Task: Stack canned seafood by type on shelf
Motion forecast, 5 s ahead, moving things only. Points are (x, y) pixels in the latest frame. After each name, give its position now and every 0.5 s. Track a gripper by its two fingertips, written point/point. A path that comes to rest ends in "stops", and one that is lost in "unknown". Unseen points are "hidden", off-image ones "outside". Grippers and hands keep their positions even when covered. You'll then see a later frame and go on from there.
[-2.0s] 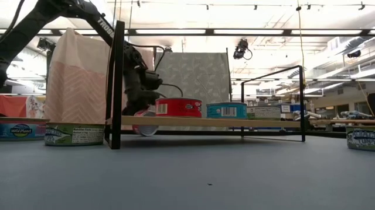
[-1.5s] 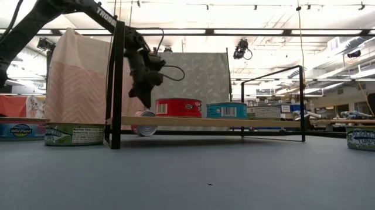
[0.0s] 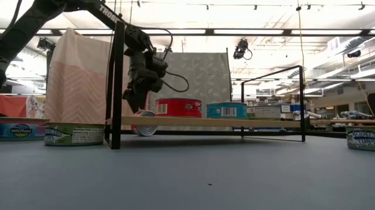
red can with white label: (144, 123) (145, 123) (145, 123) (150, 105) (164, 39) hidden hidden hidden hidden hidden hidden
robot's left gripper: (135, 115)/(141, 109) (138, 124)/(143, 120) (139, 123)/(143, 122) (142, 111)/(145, 109) (158, 46)/(161, 42) outside outside outside outside outside outside

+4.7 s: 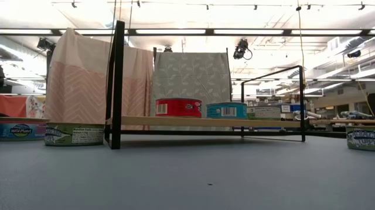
red can with white label: hidden hidden hidden hidden hidden hidden (198, 39) (196, 53) (192, 61) (187, 65) (181, 69)
robot's right gripper: outside outside outside outside outside outside/(188, 6) (193, 42)/(196, 44) (192, 48)/(193, 48) (177, 76)/(177, 72) (179, 75)/(178, 70) (175, 75)/(175, 70)

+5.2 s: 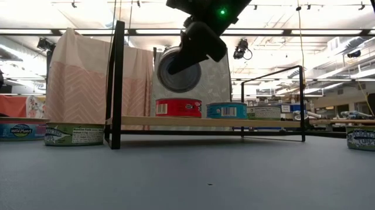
red can with white label: (179, 70) (180, 75) (181, 80) (182, 81) (183, 80) (183, 80) (184, 79) (183, 79) (177, 79) (176, 79) (173, 80)
robot's right gripper: (171, 71)/(171, 67) (171, 78)/(172, 75) (172, 83)/(173, 79) (173, 84)/(174, 80) (172, 87)/(173, 84) (170, 87)/(171, 86) (169, 86)/(170, 85) (163, 72)/(164, 70) (164, 69)/(166, 68) (166, 66)/(168, 62) (158, 70)/(160, 64)

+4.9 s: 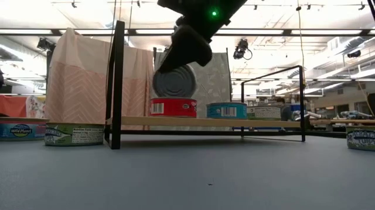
red can with white label: (175, 80) (168, 80) (164, 70) (170, 75) (175, 83) (173, 84) (173, 84) (179, 83) (187, 84) (183, 84) (181, 86)
robot's right gripper: (160, 70)/(162, 64) (156, 74)/(157, 65) (148, 54)/(148, 44) (160, 72)/(160, 62) (161, 75)/(162, 66) (158, 73)/(158, 64) (160, 78)/(161, 69) (166, 88)/(166, 79) (163, 92)/(164, 84) (160, 97)/(162, 90) (154, 96)/(158, 90)

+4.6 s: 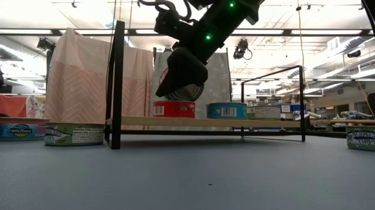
red can with white label: (182, 85) (180, 87) (193, 101) (200, 109) stops
red can with barcode: (174, 109) (168, 109) (163, 109) stops
teal can: (227, 111) (227, 111) (234, 111) (240, 111) stops
robot's left gripper: outside outside outside outside outside outside (204, 46)/(204, 28) (204, 90)/(203, 71) (197, 101)/(198, 95) (197, 101)/(197, 97) (197, 104)/(198, 102)
robot's right gripper: (158, 96)/(161, 90) (154, 95)/(158, 89) (144, 81)/(149, 75) (162, 73)/(166, 68) (186, 4)/(192, 18) outside outside outside outside outside outside

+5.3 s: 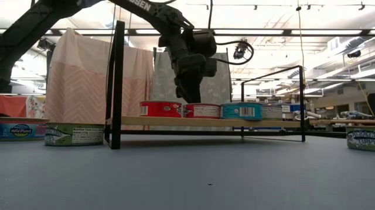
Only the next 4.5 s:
robot's left gripper: (197, 112)/(198, 109) (197, 111)/(197, 110) (197, 110)/(197, 110) (206, 90)/(206, 90) (197, 93)/(197, 93) (192, 104)/(192, 104) (194, 104)/(194, 104) (194, 113)/(194, 113) (195, 98)/(195, 98) (196, 99)/(196, 99)

